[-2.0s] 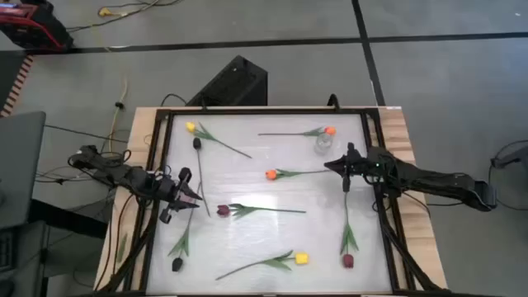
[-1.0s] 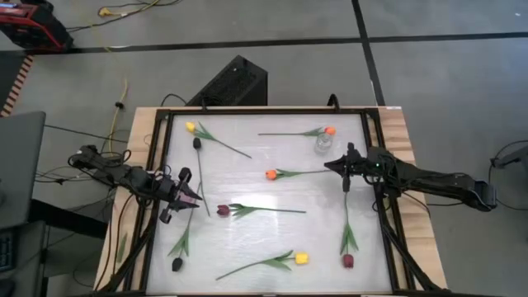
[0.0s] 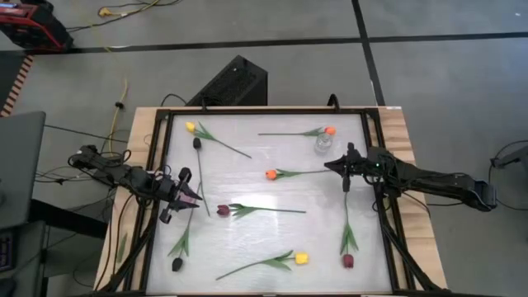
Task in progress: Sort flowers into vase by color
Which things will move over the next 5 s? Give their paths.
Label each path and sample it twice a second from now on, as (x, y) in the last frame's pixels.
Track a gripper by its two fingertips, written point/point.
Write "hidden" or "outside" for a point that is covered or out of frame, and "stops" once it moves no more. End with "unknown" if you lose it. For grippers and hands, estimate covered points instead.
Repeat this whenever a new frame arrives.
robot's left gripper: (201, 201)/(199, 207) (201, 189)/(199, 194) (201, 179)/(199, 184) (202, 165)/(202, 170) (197, 155)/(198, 160) (200, 146)/(203, 151) (216, 149)/(219, 154) (216, 151)/(218, 156) (215, 157)/(217, 162) (204, 158)/(206, 163) (192, 146)/(195, 151)
robot's right gripper: (324, 166)/(324, 165) (324, 166)/(324, 165) (325, 154)/(325, 153) (297, 153)/(297, 152) (253, 163)/(254, 161) (255, 167)/(255, 165) (283, 201)/(283, 198) (262, 215)/(262, 211) (265, 218)/(265, 208) (267, 213)/(267, 207) (248, 212)/(248, 212)

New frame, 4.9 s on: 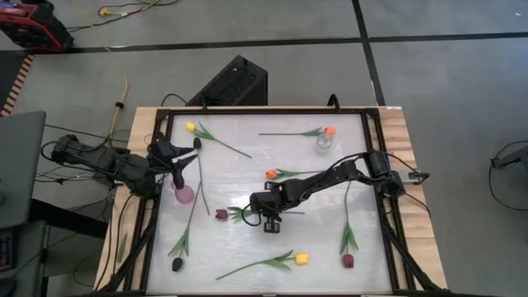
dark red tulip: (257, 213) (221, 205) (185, 177) (178, 156) (176, 154) (183, 154) (178, 162) (182, 184) (179, 190) (181, 187) (182, 186)
robot's left gripper: (195, 149)/(197, 154) (176, 133)/(180, 137) (170, 129)/(173, 133) stops
robot's right gripper: (261, 210)/(261, 210) (208, 201)/(208, 201) (179, 175)/(179, 175) (177, 161)/(177, 161) (176, 159)/(176, 159) (180, 159)/(180, 159) (177, 166)/(177, 166) (176, 186)/(175, 180) (197, 184)/(197, 171) (254, 193)/(253, 181) (279, 212)/(278, 199)

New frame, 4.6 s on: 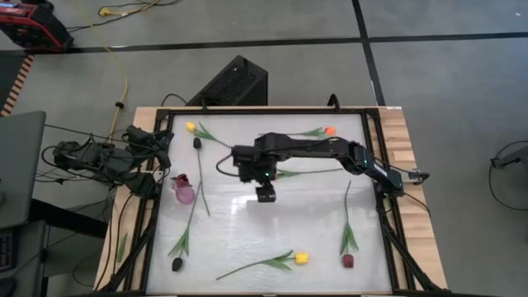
dark red tulip: (348, 227) (348, 227) (348, 227) (348, 227) (347, 227) (340, 228) (318, 234) (279, 218) (234, 180) (204, 139) (195, 153)
robot's right gripper: (265, 197)/(264, 184) (279, 213)/(278, 200) (290, 213)/(290, 199) (346, 213)/(339, 200) (356, 210)/(344, 203) (351, 216)/(340, 210) (336, 218)/(335, 217) (266, 239)/(266, 238) (214, 168)/(214, 168) (196, 147)/(196, 146) (186, 161)/(186, 161)

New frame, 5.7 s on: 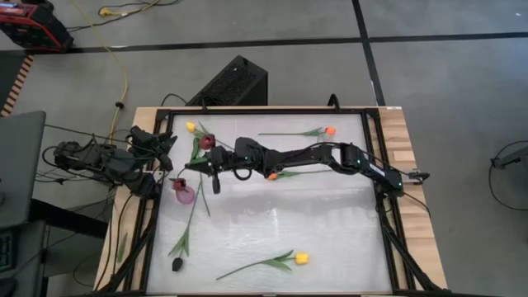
dark red tulip: (194, 159) (195, 162) (198, 165) (199, 162) (199, 165) (198, 168) (195, 172) (189, 176) (184, 180) stops
robot's right gripper: (186, 165)/(186, 165) (186, 169)/(186, 167) (188, 169)/(187, 168) (190, 166)/(190, 166) (189, 170)/(189, 169) (189, 173)/(189, 173) (190, 173)/(189, 171) (199, 175)/(198, 166) (238, 170)/(236, 158) (273, 176)/(272, 169) (291, 199)/(289, 194)

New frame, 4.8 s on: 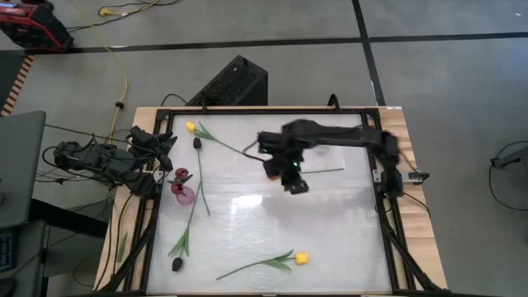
robot's left gripper: (174, 133)/(178, 137) (185, 127)/(190, 131) (190, 126)/(194, 130) (194, 131)/(197, 134) (194, 132)/(197, 135) (196, 141)/(200, 143) (195, 146)/(199, 148) (195, 155)/(202, 157) (198, 159)/(205, 162) (209, 150)/(210, 150) (202, 147)/(203, 147)
robot's right gripper: (286, 192)/(284, 186) (294, 203)/(293, 198) (291, 204)/(289, 200) (286, 197)/(285, 193) (283, 196)/(283, 192) (279, 193)/(278, 189) (277, 195)/(276, 191) stops

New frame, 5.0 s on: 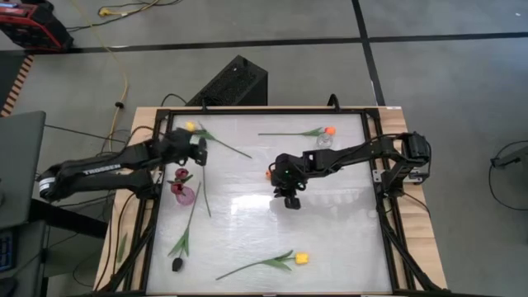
black tulip with bare stem: (204, 175) (204, 175) (206, 173) (205, 161) (186, 143) (164, 135) (157, 137) (162, 139) (161, 140) (160, 141) (165, 161)
robot's left gripper: (202, 147)/(203, 147) (202, 158)/(209, 160) (205, 158)/(208, 160) (228, 139)/(228, 139) (199, 121)/(199, 121) (164, 122)/(164, 122) (158, 124)/(158, 124) (164, 126)/(164, 126) (163, 127)/(163, 127) (164, 129)/(164, 129) (169, 132)/(169, 132)

